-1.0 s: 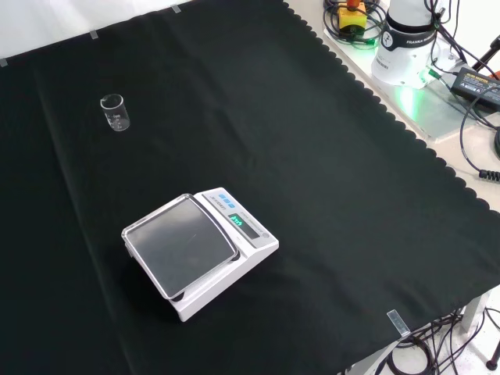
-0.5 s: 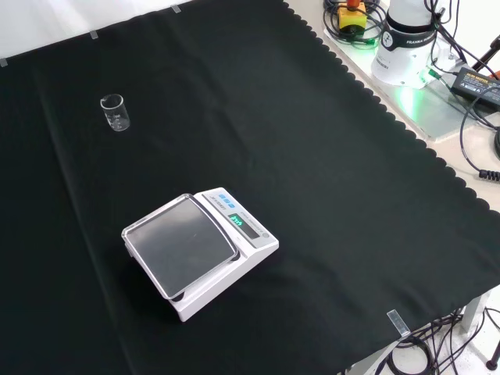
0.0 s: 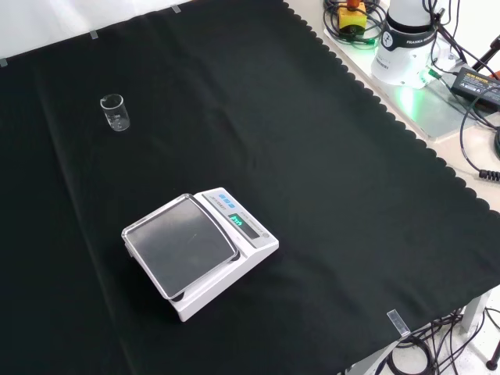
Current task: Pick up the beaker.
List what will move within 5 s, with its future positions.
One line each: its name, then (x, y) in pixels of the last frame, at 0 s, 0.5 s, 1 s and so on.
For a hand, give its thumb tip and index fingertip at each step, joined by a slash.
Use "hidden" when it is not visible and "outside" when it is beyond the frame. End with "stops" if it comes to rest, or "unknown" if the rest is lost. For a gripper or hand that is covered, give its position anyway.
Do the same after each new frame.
small clear glass beaker: (116, 112) (116, 112) (116, 112) (116, 112) (116, 112) (116, 112) (116, 112) (116, 112) (116, 112) (116, 112) (130, 112)
white and black robot hand: outside outside outside (98, 47)/(54, 29) (93, 63)/(51, 49) (102, 83)/(61, 73) (107, 96)/(70, 86) (112, 107)/(77, 95) (120, 114)/(86, 102) (123, 116)/(93, 105) (137, 119)/(113, 108)

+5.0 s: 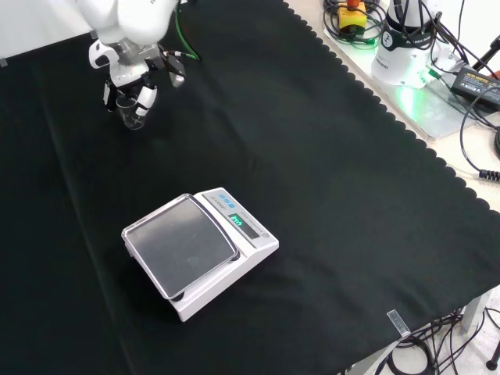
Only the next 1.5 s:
small clear glass beaker: (130, 112) (141, 76) (151, 41) (162, 5)
white and black robot hand: (137, 119)/(113, 108) (148, 83)/(124, 72) (159, 46)/(134, 36) (170, 10)/(145, 1)

